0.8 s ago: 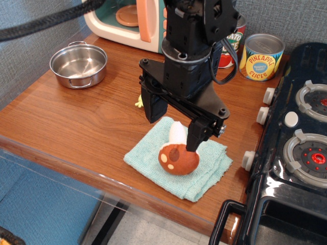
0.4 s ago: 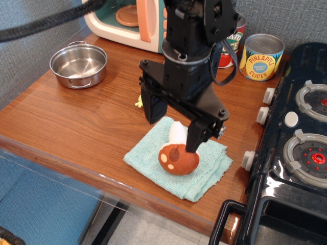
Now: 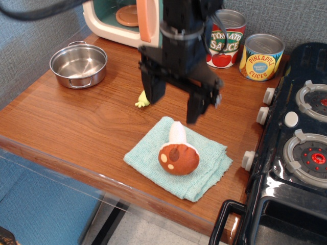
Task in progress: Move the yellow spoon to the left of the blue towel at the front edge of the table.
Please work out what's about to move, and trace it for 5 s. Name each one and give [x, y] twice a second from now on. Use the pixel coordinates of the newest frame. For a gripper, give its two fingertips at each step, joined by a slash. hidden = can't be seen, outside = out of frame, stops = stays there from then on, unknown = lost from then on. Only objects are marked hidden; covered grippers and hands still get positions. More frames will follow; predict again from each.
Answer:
spoon with yellow handle: [155, 84] [155, 84] [155, 84] [155, 84] [155, 85] [153, 89] [140, 89] [118, 103] [98, 119] [92, 127] [95, 131]
black robot gripper: [153, 103]/[191, 122] [138, 78]/[174, 90] [136, 78]/[169, 87] [138, 86]/[167, 92] [143, 91]/[164, 96] [142, 96]/[160, 100] [128, 94]/[146, 100] [104, 108]/[123, 115] [83, 127]/[101, 135] [76, 132]/[96, 141] [72, 128]/[104, 141]

